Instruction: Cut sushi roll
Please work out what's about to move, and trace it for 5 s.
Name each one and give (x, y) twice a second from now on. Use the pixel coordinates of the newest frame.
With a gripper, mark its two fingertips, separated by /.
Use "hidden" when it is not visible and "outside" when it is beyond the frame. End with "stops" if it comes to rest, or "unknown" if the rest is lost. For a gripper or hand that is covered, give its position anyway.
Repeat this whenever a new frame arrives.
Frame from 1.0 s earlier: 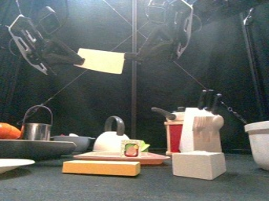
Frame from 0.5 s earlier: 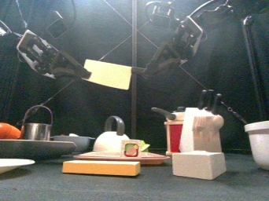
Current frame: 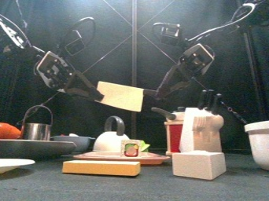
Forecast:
toy cleaver with black handle: (125, 96) (129, 117) (127, 123) (129, 126) (129, 126) (129, 127) (129, 127) (129, 126) (129, 127) (129, 131) (129, 135)
left gripper: (103, 97)/(101, 99) (106, 119)/(104, 122) (106, 126)/(103, 129) (107, 129)/(104, 131) (107, 130)/(104, 132) (107, 130)/(104, 132) (107, 130)/(105, 132) (107, 130)/(104, 132) (107, 131)/(104, 133) (106, 134)/(103, 137) (106, 139)/(103, 142)
right gripper: (157, 94)/(156, 96) (161, 116)/(159, 117) (159, 122)/(157, 122) (161, 124)/(159, 124) (160, 124)/(159, 124) (161, 125)/(159, 125) (161, 125)/(160, 125) (161, 125)/(159, 125) (161, 125)/(160, 125) (161, 129)/(159, 128) (161, 134)/(159, 133)

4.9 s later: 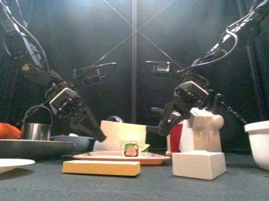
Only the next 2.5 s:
toy cleaver with black handle: (129, 134) (128, 138) (126, 141) (125, 144) stops
left gripper: (106, 138)/(103, 141) (105, 143)/(102, 146) (103, 146)/(100, 149) (102, 150)/(98, 152) (103, 151)/(100, 153) (105, 150)/(101, 153)
right gripper: (161, 133)/(159, 132) (162, 138)/(160, 137) (159, 141)/(157, 139) (157, 142)/(155, 140) stops

